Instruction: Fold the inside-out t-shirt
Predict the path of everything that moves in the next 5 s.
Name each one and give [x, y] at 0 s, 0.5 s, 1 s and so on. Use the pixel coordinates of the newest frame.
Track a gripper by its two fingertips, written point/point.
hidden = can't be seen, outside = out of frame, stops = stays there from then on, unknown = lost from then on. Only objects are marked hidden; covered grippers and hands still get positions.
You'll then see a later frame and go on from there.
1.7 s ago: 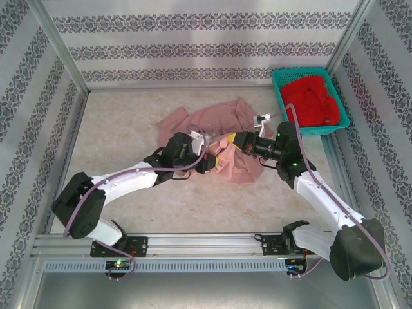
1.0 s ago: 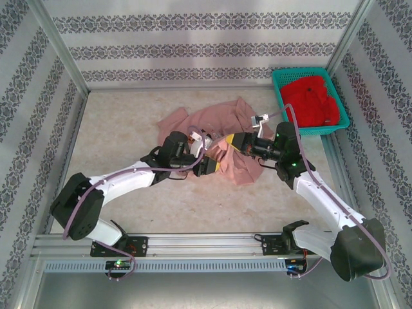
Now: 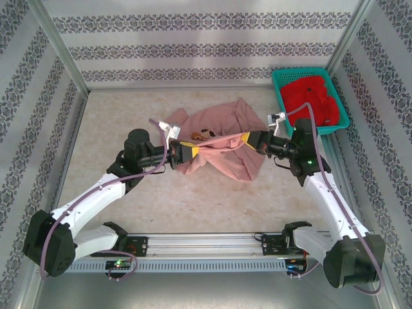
robot's left gripper: [198, 149]/[198, 149] [199, 150]/[200, 150] [204, 147]/[213, 156] [228, 149]/[228, 150] [220, 153]/[220, 153] [216, 151]/[216, 151] [216, 149]/[216, 149] [216, 147]/[216, 147] [216, 150]/[216, 150] [200, 149]/[205, 148] [183, 149]/[191, 151]
robot's right gripper: [242, 138]/[243, 138] [234, 136]/[234, 136] [228, 137]/[228, 137] [229, 137]/[229, 137] [226, 157]/[234, 155] [227, 158]/[227, 158] [230, 156]/[231, 156] [226, 161]/[233, 157] [219, 158]/[219, 158] [219, 161]/[219, 161] [214, 163]/[215, 163]

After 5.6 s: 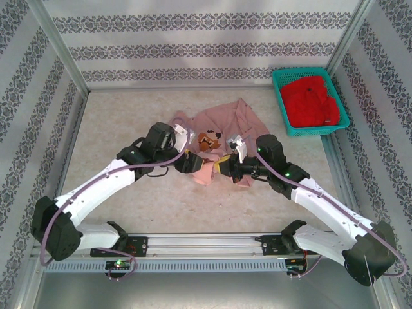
robot's left gripper: [191, 154]/[202, 162] [208, 156]/[208, 156] [211, 150]/[211, 150] [210, 149]/[210, 149] [210, 151]/[210, 151] [209, 151]/[209, 151] [200, 148]/[200, 148] [189, 157]/[198, 160] [193, 167]/[193, 167] [198, 170]/[198, 170] [199, 168]/[199, 168]
robot's right gripper: [215, 165]/[215, 165] [223, 167]/[223, 166] [235, 161]/[243, 158] [212, 175]/[216, 172] [221, 160]/[222, 159] [215, 166]/[219, 163] [214, 165]/[214, 165] [214, 160]/[215, 160] [221, 157]/[221, 157] [229, 172]/[234, 171] [222, 184]/[228, 177]

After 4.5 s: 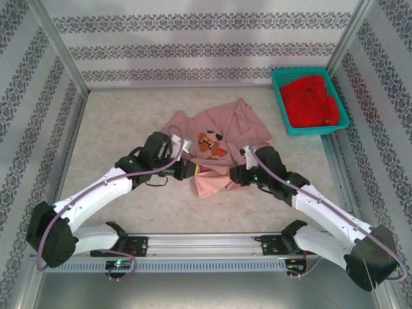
robot's left gripper: [198, 169]/[198, 169] [199, 168]/[199, 168] [198, 168]/[199, 168] [198, 169]/[198, 169] [194, 166]/[194, 166] [193, 165]/[201, 169] [202, 170]/[211, 175] [216, 169]/[224, 176] [218, 167]/[226, 176] [219, 172]/[221, 174] [221, 167]/[221, 167]
robot's right gripper: [229, 172]/[234, 170] [222, 184]/[229, 177] [210, 181]/[217, 173] [223, 169]/[226, 167] [231, 157]/[232, 157] [234, 155]/[234, 155] [244, 159]/[244, 159] [250, 162]/[251, 162] [251, 162]/[252, 162] [252, 160]/[253, 160] [249, 157]/[249, 157]

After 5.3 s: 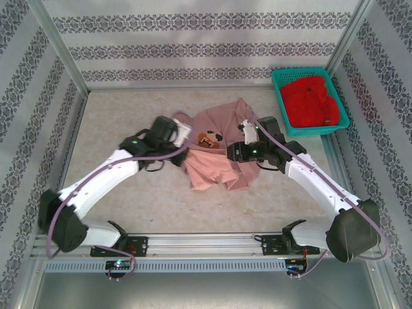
pink t-shirt: [219, 143] [212, 144] [212, 144] [206, 142] [203, 142] [206, 146] [207, 147] [207, 147] [207, 147] [206, 146] [199, 137]
robot's left gripper: [187, 153]/[187, 153] [148, 147]/[148, 147] [147, 147]/[147, 147] [122, 135]/[123, 135] [128, 150]/[128, 150] [130, 150]/[130, 150] [131, 151]/[131, 151] [132, 151]/[132, 151] [133, 150]/[133, 150] [133, 150]/[133, 150] [121, 136]/[121, 136]
robot's right gripper: [228, 153]/[233, 152] [237, 146]/[249, 147] [227, 145]/[233, 144] [276, 131]/[277, 131] [262, 171]/[268, 173] [257, 163]/[266, 164] [261, 177]/[270, 178] [258, 170]/[268, 171] [260, 172]/[269, 172] [263, 172]/[263, 172] [273, 132]/[273, 132]

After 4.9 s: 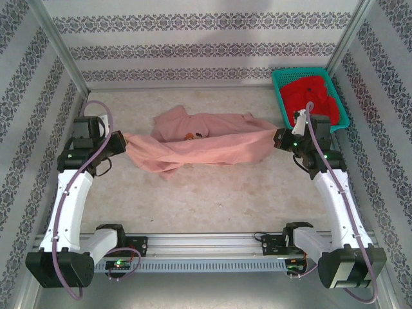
pink t-shirt: [199, 140] [197, 122] [193, 119] [186, 140] [178, 160] [174, 160] [171, 159] [175, 155] [179, 150] [183, 146] [184, 146]
robot's left gripper: [122, 141]/[122, 141] [107, 109]/[107, 109] [23, 73]/[24, 73] [63, 31]/[63, 31] [119, 76]/[135, 74] [139, 117]/[155, 109] [144, 156]/[159, 148] [163, 133]/[177, 127] [170, 162]/[187, 161] [190, 175]/[204, 182] [223, 172]/[231, 178]
robot's right gripper: [276, 135]/[276, 135] [280, 112]/[280, 112] [358, 96]/[359, 96] [329, 70]/[329, 70] [259, 83]/[267, 85] [228, 160]/[239, 159] [232, 163]/[240, 164] [251, 142]/[259, 145] [255, 176]/[262, 177] [261, 175]/[262, 175] [268, 171]/[269, 171]

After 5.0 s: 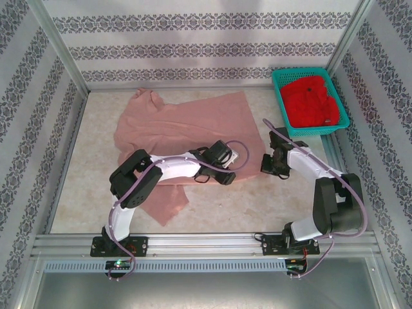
robot's left gripper: [223, 172]/[231, 178] [222, 175]/[229, 180] [222, 175]/[229, 180] [222, 175]/[229, 180] [222, 175]/[229, 180] [222, 175]/[228, 180] [222, 175]/[228, 180] [222, 175]/[228, 180] [220, 176]/[227, 181] [216, 178]/[223, 182] [216, 178]/[223, 183]
robot's right gripper: [269, 171]/[269, 171] [278, 158]/[280, 157] [260, 173]/[270, 173] [251, 174]/[259, 174] [264, 168]/[266, 168] [277, 160]/[283, 160] [266, 164]/[276, 167] [262, 168]/[270, 170] [267, 168]/[270, 169] [264, 167]/[272, 169] [267, 172]/[267, 172]

